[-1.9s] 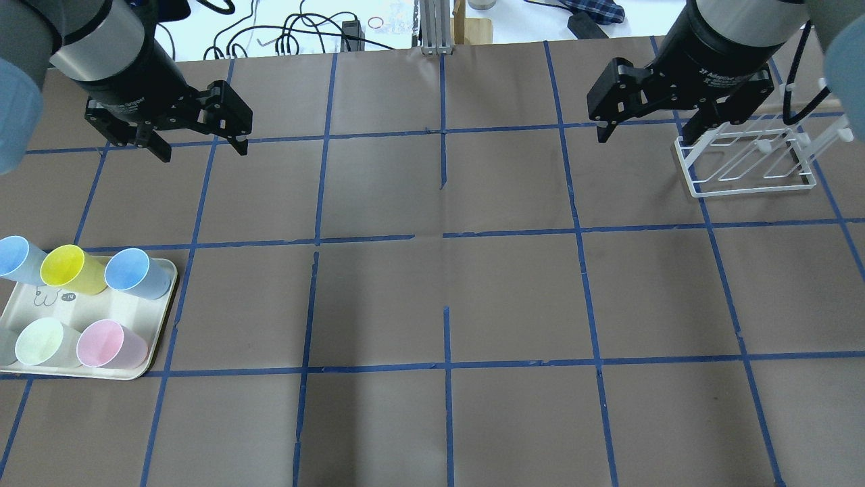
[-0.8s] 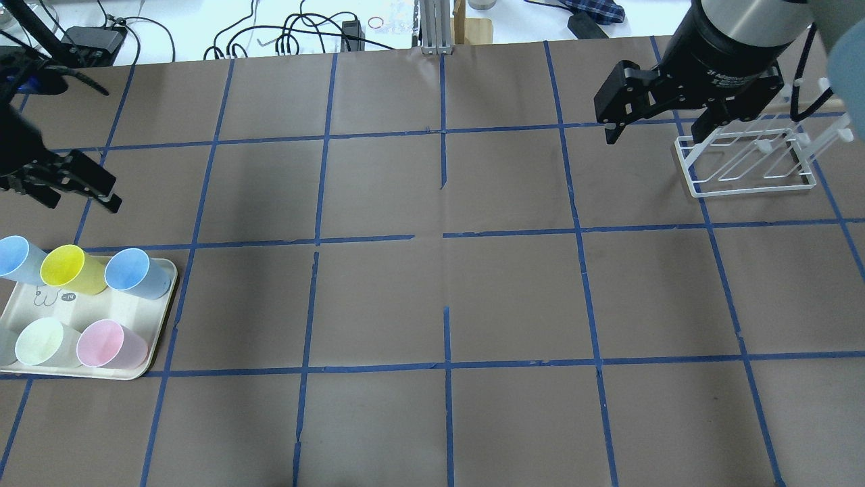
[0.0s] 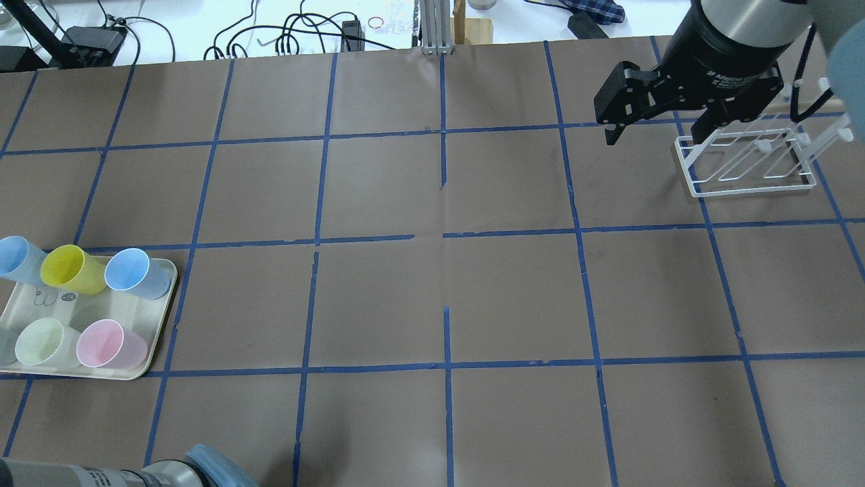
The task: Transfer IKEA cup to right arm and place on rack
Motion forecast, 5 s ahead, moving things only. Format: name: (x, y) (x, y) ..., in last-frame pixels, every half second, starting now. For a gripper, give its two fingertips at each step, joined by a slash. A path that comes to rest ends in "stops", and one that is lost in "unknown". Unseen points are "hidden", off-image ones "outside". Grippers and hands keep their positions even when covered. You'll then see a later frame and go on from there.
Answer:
pale grey plastic cup: (1, 346) (1, 346) (1, 346) (1, 346) hidden hidden (15, 278) (109, 224) (248, 180) (384, 153) (436, 163)
robot's left gripper: outside outside outside outside outside outside outside (67, 221)/(68, 220) (234, 202)/(235, 201) (373, 180)/(373, 179) (426, 193)/(426, 191)
robot's right gripper: (613, 137)/(691, 137) (613, 137)/(691, 137) (613, 136)/(692, 137) (613, 137)/(691, 137) (613, 137)/(691, 137) (613, 137)/(692, 137) (605, 147)/(682, 153) (599, 150)/(662, 183) (555, 131)/(603, 197) (530, 89)/(564, 172) (531, 75)/(564, 157)

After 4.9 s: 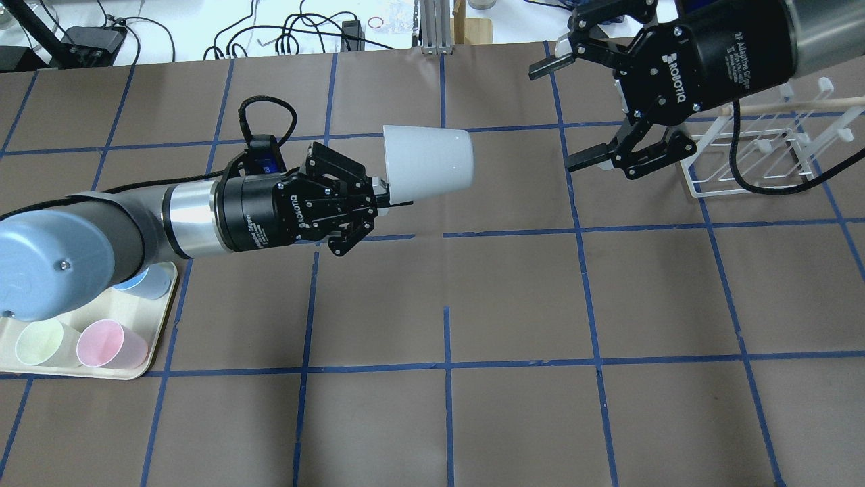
pale grey plastic cup: (427, 162) (461, 164) (467, 162) stops
robot's left gripper: (415, 191)/(415, 190) (453, 193)/(453, 191) (459, 198)/(459, 196) stops
robot's right gripper: (531, 79)/(564, 162) (527, 76)/(560, 157) (525, 85)/(557, 158) (518, 85)/(546, 157) (511, 102)/(538, 178) (505, 98)/(529, 180) (496, 101)/(521, 183) (482, 111)/(510, 191) (482, 107)/(509, 188) (482, 108)/(507, 185) (480, 116)/(501, 181)

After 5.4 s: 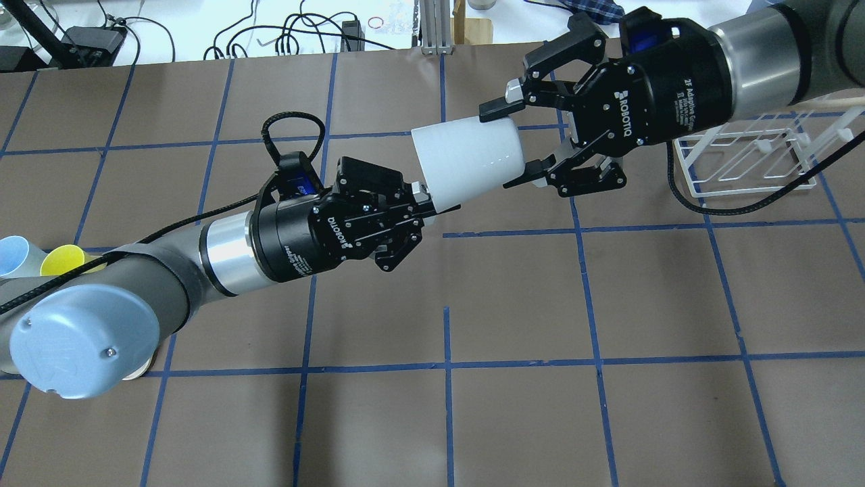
pale grey plastic cup: (468, 161) (469, 158) (482, 145) (514, 137) (570, 180) (659, 179) (734, 152) (775, 141) (780, 138) (774, 138) (768, 142)
robot's left gripper: (462, 196)/(461, 192) (461, 212)/(446, 162) (440, 209)/(414, 130) (381, 237)/(376, 170) (341, 267)/(359, 219) (258, 239)/(303, 213) (181, 164)/(248, 156) (182, 139)/(256, 134) (157, 151)/(232, 143) (142, 160)/(218, 150) (147, 157)/(224, 145)
robot's right gripper: (480, 118)/(500, 176) (482, 117)/(501, 174) (496, 101)/(514, 159) (521, 96)/(542, 148) (568, 148)/(603, 180) (648, 153)/(693, 166) (723, 128)/(773, 133) (765, 116)/(815, 122) (770, 118)/(818, 124) (766, 115)/(811, 121) (757, 123)/(801, 129)

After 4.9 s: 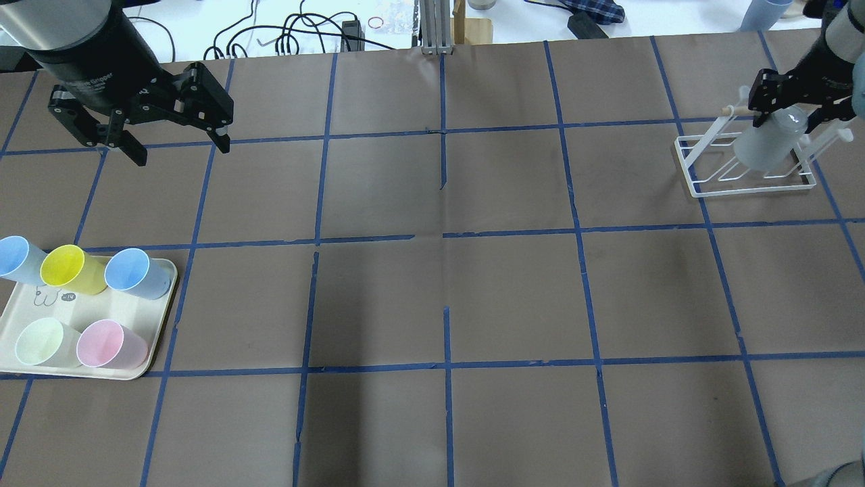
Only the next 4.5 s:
pale grey plastic cup: (769, 141) (763, 148) (757, 154) (753, 160) stops
robot's right gripper: (760, 120)/(804, 126) (752, 127)/(795, 134) (745, 116)/(803, 124) (757, 103)/(823, 112) (769, 114)/(847, 123) (684, 132)/(762, 131) (578, 136)/(650, 126) (576, 133)/(653, 124) (609, 113)/(689, 113) (621, 104)/(703, 104)

